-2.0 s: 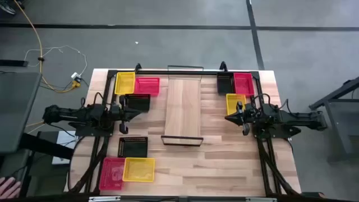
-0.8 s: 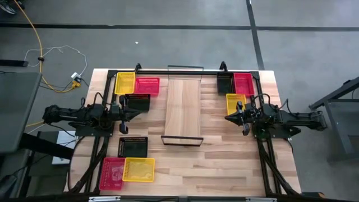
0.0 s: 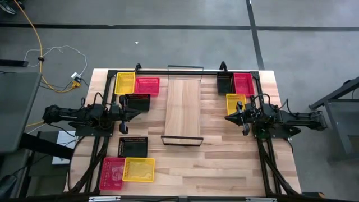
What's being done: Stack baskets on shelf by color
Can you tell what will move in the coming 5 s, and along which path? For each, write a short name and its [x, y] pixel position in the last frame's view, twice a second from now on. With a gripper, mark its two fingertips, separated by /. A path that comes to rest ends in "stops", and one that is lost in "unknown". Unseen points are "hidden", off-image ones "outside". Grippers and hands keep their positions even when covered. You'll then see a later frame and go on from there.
robot's right gripper: [225, 118]/[225, 118] [225, 118]/[225, 118] [225, 118]/[225, 118] [225, 118]/[225, 118] [225, 118]/[225, 118] [225, 117]/[225, 117] [236, 94]/[236, 93] [226, 91]/[232, 86] [226, 100]/[233, 96] [226, 100]/[234, 97] [224, 103]/[231, 100]

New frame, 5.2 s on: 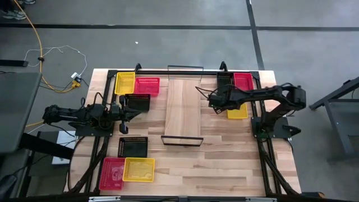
yellow plastic basket: [237, 106] [237, 106] [238, 106] [228, 103] [209, 97] [191, 91] [184, 88] stops
robot's right gripper: [224, 103]/[231, 99] [224, 104]/[230, 101] [227, 105]/[227, 105] [213, 109]/[213, 109] [184, 103]/[184, 103] [179, 100]/[179, 100] [179, 97]/[179, 97] [179, 97]/[179, 97] [179, 97]/[179, 95] [182, 100]/[182, 95] [183, 96]/[184, 90]

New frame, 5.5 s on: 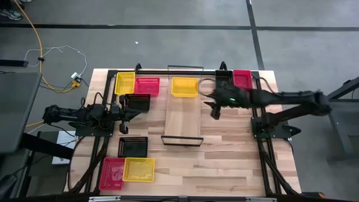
yellow plastic basket: [125, 83] [125, 83] [125, 83] [125, 83] [125, 83] [125, 83] [125, 83] [125, 84] [126, 85] [134, 83] [143, 81]
robot's left gripper: [141, 112]/[141, 112] [141, 112]/[141, 112] [137, 106]/[137, 107] [134, 88]/[139, 94] [127, 90]/[130, 97] [120, 90]/[120, 97] [121, 90]/[121, 98] [120, 93]/[120, 99] [120, 93]/[121, 99] [120, 91]/[120, 92] [125, 81]/[125, 81]

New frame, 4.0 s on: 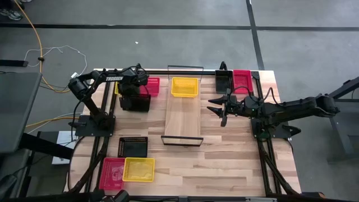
yellow plastic basket: [126, 85] [134, 83] [143, 81] [152, 79] [175, 85] [186, 83] [187, 84] [185, 84] [185, 86] [185, 88] [185, 90]
robot's left gripper: [120, 93]/[121, 99] [120, 91]/[120, 92] [125, 81]/[125, 81] [139, 88]/[139, 88] [164, 82]/[164, 82] [176, 80]/[176, 80] [175, 80]/[175, 80] [173, 79]/[173, 79] [172, 82]/[172, 82] [175, 83]/[172, 84] [172, 76]/[167, 79]

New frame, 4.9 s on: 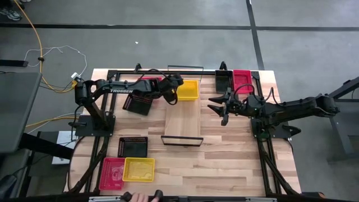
robot's left gripper: [174, 78]/[169, 81] [173, 81]/[172, 83] [175, 98]/[175, 98] [157, 96]/[157, 96] [158, 103]/[158, 103] stops
robot's right gripper: [208, 105]/[209, 100] [208, 105]/[209, 99] [207, 104]/[208, 99] [190, 102]/[190, 102] [181, 100]/[181, 100] [183, 97]/[183, 97] [182, 96]/[182, 96] [178, 104]/[178, 104] [176, 100]/[176, 100] [175, 97]/[175, 97] [174, 92]/[174, 92]

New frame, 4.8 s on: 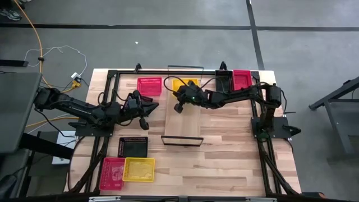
robot's left gripper: [159, 104]/[159, 104] [159, 105]/[159, 105] [159, 105]/[159, 105] [160, 107]/[160, 107] [159, 135]/[155, 144] [156, 153]/[150, 160] [140, 156]/[134, 163] [139, 161]/[133, 165] [156, 162]/[149, 164] [163, 163]/[156, 166] [165, 160]/[158, 162]
robot's right gripper: [173, 94]/[173, 94] [189, 91]/[189, 91] [207, 97]/[207, 97] stops

